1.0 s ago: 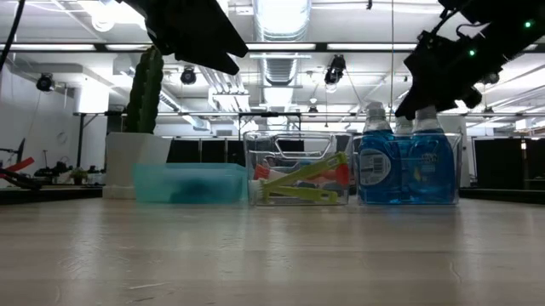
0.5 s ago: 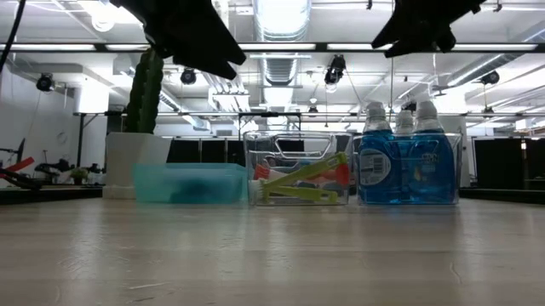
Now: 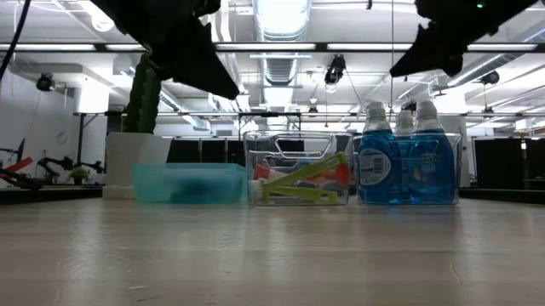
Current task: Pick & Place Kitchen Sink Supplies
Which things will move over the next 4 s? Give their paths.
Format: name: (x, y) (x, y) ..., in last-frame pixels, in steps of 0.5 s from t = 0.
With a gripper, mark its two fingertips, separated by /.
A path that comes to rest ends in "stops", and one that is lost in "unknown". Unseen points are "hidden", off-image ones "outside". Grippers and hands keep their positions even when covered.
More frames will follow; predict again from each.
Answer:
robot's left gripper: (233, 93)/(236, 91) (221, 84)/(221, 84) (159, 78)/(159, 78) (148, 80)/(148, 80) (151, 98)/(151, 98) stops
robot's right gripper: (388, 75)/(388, 75) (409, 56)/(409, 56) (426, 64)/(426, 64) (435, 78)/(435, 78) (441, 69)/(440, 69) (438, 82)/(438, 82) stops

